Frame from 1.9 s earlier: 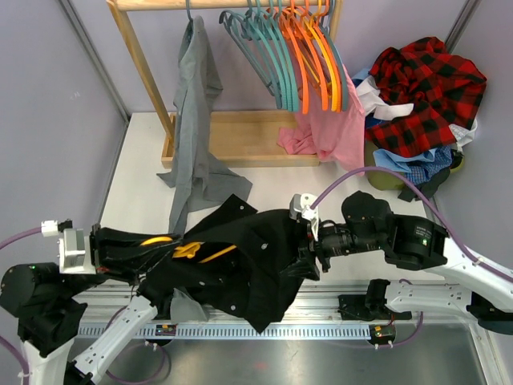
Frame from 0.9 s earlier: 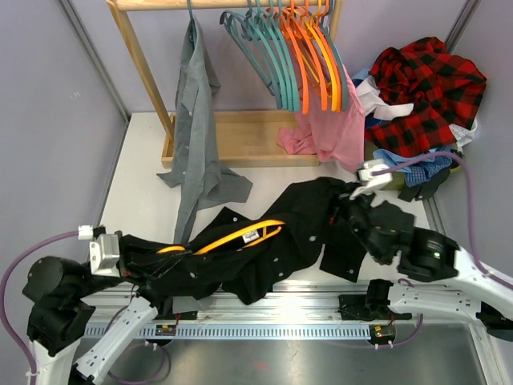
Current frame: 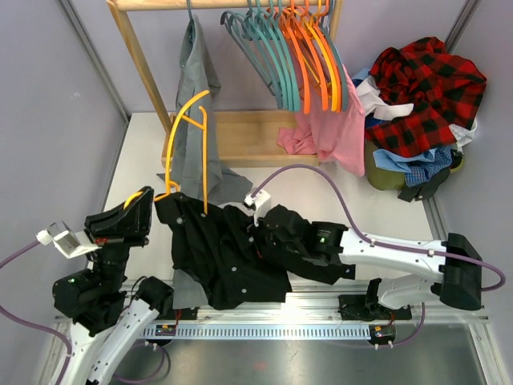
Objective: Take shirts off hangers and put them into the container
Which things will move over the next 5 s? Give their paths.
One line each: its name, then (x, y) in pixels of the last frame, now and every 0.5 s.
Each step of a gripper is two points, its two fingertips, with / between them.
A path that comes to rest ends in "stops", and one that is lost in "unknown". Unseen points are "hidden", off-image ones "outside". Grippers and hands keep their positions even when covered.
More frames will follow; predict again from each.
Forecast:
black shirt: (232, 253) (233, 254) (234, 254) (236, 261) (239, 271) stops
yellow hanger: (183, 170) (172, 169) (161, 169) (177, 182) (220, 206) (232, 209) (235, 206) (222, 193) (214, 189) (238, 226) (243, 246)
robot's left gripper: (148, 187)/(149, 188) (117, 176)/(119, 176) (107, 176)/(109, 177) (161, 196)/(162, 197) (200, 199)/(201, 200) (213, 204)/(214, 204) (214, 202)/(215, 202) (198, 177)/(199, 178) (163, 183)/(165, 185) (221, 218)/(221, 220) (228, 224)/(228, 226)
robot's right gripper: (244, 240)/(244, 240) (240, 257)/(240, 257) (241, 261)/(257, 243) (269, 234)/(288, 211) (243, 252)/(258, 227) (233, 241)/(241, 227) (228, 247)/(228, 247) (230, 306)/(229, 279) (289, 237)/(307, 208) (306, 228)/(328, 201) (296, 242)/(313, 211)

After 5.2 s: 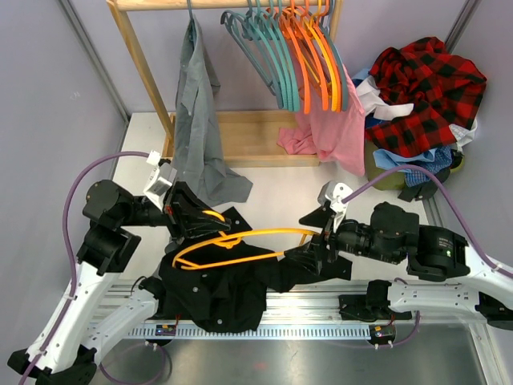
black shirt: (239, 274) (239, 274) (239, 274) (239, 274) (239, 274) (239, 274) (239, 274) (237, 272) (250, 267) (276, 251) (331, 198)
yellow hanger: (243, 245) (245, 231) (278, 144) (259, 103) (239, 62) (235, 54) (233, 55) stops
robot's left gripper: (230, 222)/(230, 224) (205, 182)/(222, 209) (137, 186)/(170, 197) (142, 203)/(172, 211) (145, 209)/(174, 218) (145, 212)/(173, 220) (142, 216)/(170, 223) (144, 216)/(172, 223) (153, 213)/(180, 220) (155, 214)/(181, 220) (157, 214)/(183, 221)
robot's right gripper: (285, 251)/(299, 220) (290, 239)/(291, 235) (305, 180)/(309, 178) (260, 118)/(265, 116) (248, 68)/(252, 67) (230, 115)/(262, 105) (192, 279)/(214, 252) (214, 279)/(239, 263) (240, 267)/(260, 263) (262, 246)/(263, 246) (360, 202)/(360, 202)

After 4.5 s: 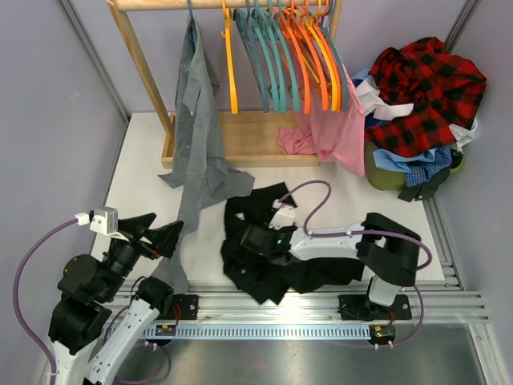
black shirt: (277, 250) (335, 195) (393, 139) (433, 78) (443, 48) (420, 80) (422, 98) (423, 106) stops
robot's left gripper: (155, 214)/(181, 220) (157, 214)/(183, 221) (164, 212)/(189, 220) (158, 208)/(183, 219) (159, 205)/(185, 213) (156, 212)/(181, 220) (158, 217)/(182, 225) (160, 220)/(183, 229) (160, 223)/(182, 232) (159, 226)/(179, 237) (159, 226)/(179, 237)
robot's right gripper: (270, 244)/(271, 244) (368, 200)/(368, 200) (450, 144)/(451, 145) (482, 8)/(483, 8) outside (403, 104)/(403, 104) (410, 104)/(410, 105) (433, 112)/(433, 113) (423, 116)/(423, 116) (422, 117)/(422, 117) (408, 99)/(427, 115)

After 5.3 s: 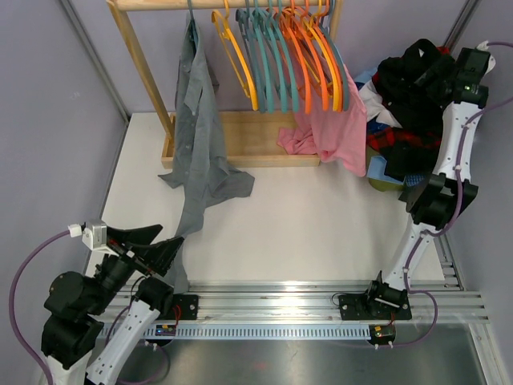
grey shirt: (198, 148) (198, 148) (198, 148) (198, 148) (198, 148) (204, 144) (214, 135) (224, 126) (245, 180) (261, 237) (262, 255)
teal hanger: (193, 55) (193, 55) (193, 55) (193, 55) (193, 55) (194, 52) (196, 47) (198, 41) (223, 138) (244, 236) (246, 257)
robot's left gripper: (161, 225)/(181, 236) (162, 223)/(182, 235) (161, 223)/(182, 235) (156, 224)/(177, 237) (151, 228)/(173, 241) (150, 232)/(172, 243) (151, 232)/(172, 243) (151, 232)/(173, 242) (149, 225)/(173, 239) (199, 217)/(211, 248) (216, 214)/(223, 249)
robot's right gripper: (419, 84)/(440, 103) (396, 60)/(424, 74) (270, 133)/(292, 110) (198, 120)/(232, 99) (193, 104)/(228, 90) (200, 103)/(221, 95) (205, 103)/(209, 101) (215, 65)/(220, 62) (269, 171)/(273, 166) (282, 252)/(283, 247) (292, 261)/(293, 256)

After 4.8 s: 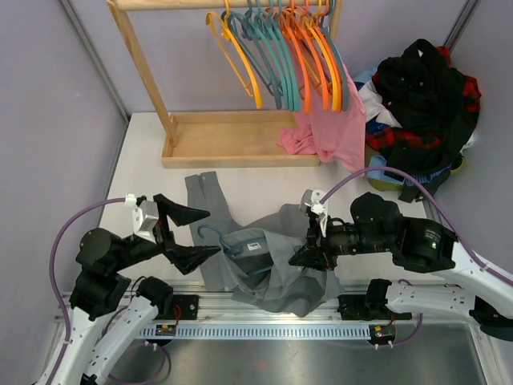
grey shirt: (261, 253) (263, 258) (262, 261) (261, 260) (260, 255) (258, 249) (255, 253) (250, 260) (248, 263) stops
teal hanger: (244, 256) (248, 259) (239, 260) (230, 256) (227, 253) (225, 250) (227, 247) (218, 219) (207, 163) (225, 168) (256, 205)
robot's left gripper: (210, 213)/(220, 246) (228, 238)/(224, 259) (224, 251)/(224, 253) (197, 248)/(197, 250) (190, 247)/(191, 249) (188, 249)/(189, 251) (190, 253)/(190, 255) (177, 237)/(178, 239) (180, 174)/(181, 175) (199, 156)/(200, 156) (222, 192)/(222, 194)
robot's right gripper: (290, 260)/(291, 255) (298, 262)/(298, 257) (295, 268)/(295, 263) (285, 269)/(290, 245) (295, 243)/(295, 243) (341, 204)/(341, 204) (300, 204)/(300, 204) (287, 214)/(287, 214) (252, 250)/(252, 250) (238, 282)/(256, 259) (299, 238)/(321, 214)

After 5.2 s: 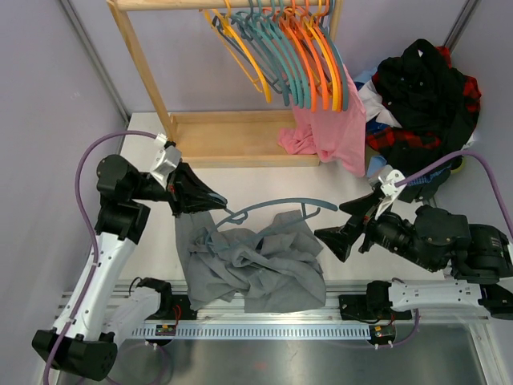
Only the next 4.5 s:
grey shirt: (248, 264) (248, 264) (248, 264) (248, 264) (248, 264) (248, 264) (248, 264) (248, 264) (245, 262) (225, 251)
teal hanger: (258, 224) (264, 231) (250, 225) (233, 167) (215, 107) (201, 57) (206, 55) (213, 52) stops
robot's left gripper: (226, 202)/(225, 204) (235, 206)/(235, 207) (238, 190)/(227, 220) (174, 164)/(201, 179) (169, 195)/(197, 207) (176, 206)/(201, 218) (178, 207)/(202, 219) (178, 215)/(201, 227) stops
robot's right gripper: (314, 230)/(338, 205) (297, 240)/(318, 209) (299, 232)/(302, 227) (281, 210)/(285, 206) (239, 141)/(244, 139) (225, 80)/(230, 79) (226, 77)/(233, 76) (217, 223)/(246, 206) (255, 270)/(284, 262) (222, 265)/(249, 259)

